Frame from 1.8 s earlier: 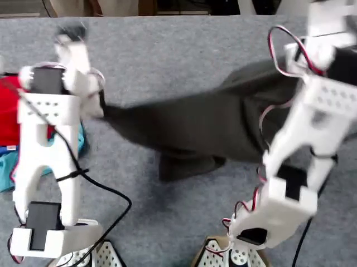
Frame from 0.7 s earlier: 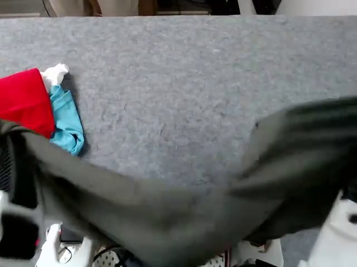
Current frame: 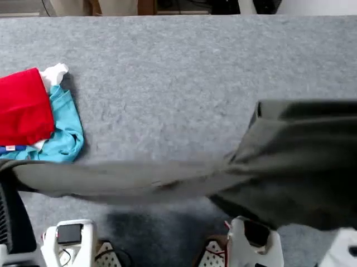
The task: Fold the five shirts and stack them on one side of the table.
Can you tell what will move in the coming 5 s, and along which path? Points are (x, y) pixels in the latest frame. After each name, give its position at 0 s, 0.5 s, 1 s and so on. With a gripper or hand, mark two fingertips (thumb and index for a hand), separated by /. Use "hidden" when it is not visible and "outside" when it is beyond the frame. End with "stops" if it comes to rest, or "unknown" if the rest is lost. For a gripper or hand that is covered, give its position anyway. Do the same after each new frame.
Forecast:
dark green printed shirt: (245, 170) (219, 185) (231, 163) (213, 117) (204, 109) (206, 129) (209, 146) (211, 150) stops
left gripper: (3, 169)/(0, 171) (25, 168)/(17, 169) (34, 153)/(26, 154) (92, 79)/(86, 80) (114, 54)/(109, 55) (123, 89)/(118, 90) (126, 140)/(121, 140) (131, 160)/(126, 159) (128, 169)/(122, 168) (129, 174)/(119, 172) (138, 162)/(117, 157)
right gripper: outside outside outside (315, 3)/(322, 2) (285, 11)/(292, 9) (283, 63)/(288, 60) (291, 112)/(296, 109) (289, 160)/(293, 157) (289, 176)/(294, 172) (283, 187)/(296, 179) (278, 189)/(324, 161)

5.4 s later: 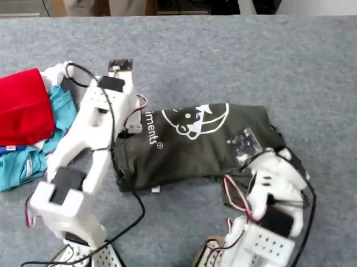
left gripper: (129, 140)/(112, 138) (128, 137)/(114, 136) (129, 137)/(114, 136) (129, 134)/(114, 133) (126, 147)/(111, 145) (124, 158)/(109, 156) (123, 160)/(108, 159) (118, 158)/(103, 157) (117, 152)/(102, 150) (120, 143)/(104, 142) (121, 138)/(108, 138)
right gripper: (262, 192)/(301, 168) (267, 141)/(295, 126) (267, 122)/(283, 113) (275, 114)/(289, 105) (265, 138)/(279, 128) (255, 161)/(268, 151) (252, 172)/(263, 164) (249, 186)/(259, 178) (250, 194)/(260, 186) (259, 190)/(268, 183) (271, 155)/(279, 148)

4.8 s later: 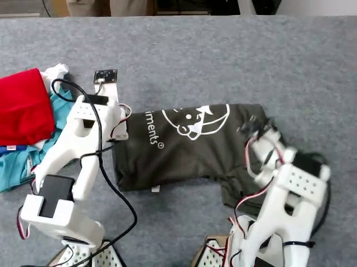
turquoise shirt: (42, 142) (42, 142) (42, 142) (42, 142) (42, 142) (42, 142) (42, 142) (43, 143) (44, 144) (48, 140) (52, 135)
royal blue shirt: (12, 142) (12, 142) (12, 142) (12, 142) (12, 142) (12, 142) (13, 143) (14, 145) (14, 146) (19, 151) (23, 156)
left gripper: (120, 142)/(105, 141) (122, 132)/(110, 132) (121, 125)/(111, 126) (121, 128)/(108, 129) (121, 147)/(106, 147) (120, 159)/(106, 158) (119, 161)/(106, 160) (118, 164)/(105, 163) stops
right gripper: (266, 182)/(275, 175) (271, 135)/(280, 128) (275, 116)/(282, 110) (289, 99)/(296, 93) (291, 110)/(298, 107) (281, 133)/(289, 131) (271, 152)/(279, 148) (260, 170)/(269, 165) (250, 188)/(259, 181) (250, 187)/(260, 180) (249, 185)/(260, 178)
human hand: outside outside outside outside outside outside outside outside (1, 100)/(33, 111) (2, 87)/(33, 96) (3, 75)/(32, 81)

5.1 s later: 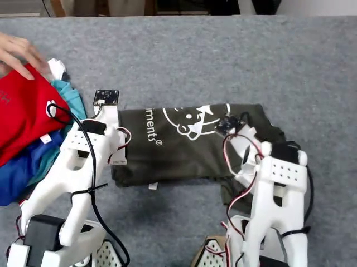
dark green printed shirt: (209, 151) (209, 151) (209, 152) (209, 152) (209, 152) (209, 152) (209, 154) (201, 143) (197, 142) stops
right gripper: (249, 185)/(260, 177) (254, 190)/(265, 179) (258, 195)/(270, 180) (261, 202)/(271, 184) (260, 208)/(265, 194) (260, 206)/(262, 201) (268, 197)/(269, 192) (271, 149)/(272, 144) (258, 125)/(259, 120) (263, 133)/(266, 123) (266, 139)/(272, 127)

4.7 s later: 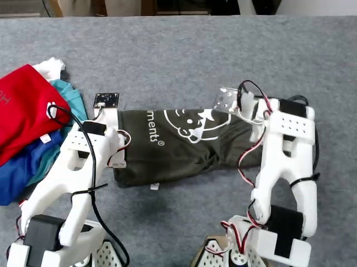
dark green printed shirt: (197, 142) (197, 142) (197, 142) (198, 142) (199, 142) (209, 142) (226, 141) (234, 139) (240, 137) (244, 137) (245, 138)
left gripper: (118, 166)/(105, 165) (121, 155)/(107, 154) (123, 145)/(102, 151) (125, 144)/(109, 148) (126, 146)/(119, 146) (158, 139)/(153, 137) (212, 141)/(207, 139) (239, 139)/(234, 137) (257, 145)/(252, 143) (267, 148)/(260, 146) (246, 125)/(236, 123)
right gripper: (265, 136)/(269, 123) (267, 141)/(274, 129) (285, 137)/(295, 129) (292, 138)/(303, 132) (295, 141)/(308, 136) (317, 125)/(330, 123) outside outside outside outside (315, 117)/(330, 114)

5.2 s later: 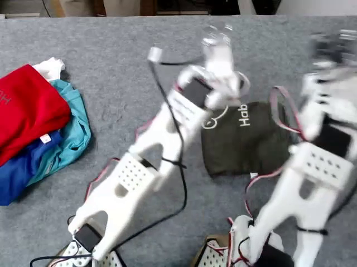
left gripper: (231, 108)/(219, 108) (212, 123)/(201, 122) (213, 132)/(202, 131) (217, 137)/(207, 134) (222, 141)/(211, 138) (221, 154)/(210, 150) (211, 172)/(201, 168) (203, 160)/(193, 156) (195, 148)/(185, 145) (182, 138)/(171, 136) (166, 129)/(155, 129)
right gripper: (315, 117)/(330, 114) (274, 112)/(289, 106) (271, 113)/(282, 108) (276, 127)/(288, 122) (281, 140)/(294, 136) (283, 151)/(297, 148) (283, 157)/(296, 154) (288, 156)/(300, 153) (292, 155)/(305, 152) (287, 154)/(299, 153) (276, 155)/(288, 156)

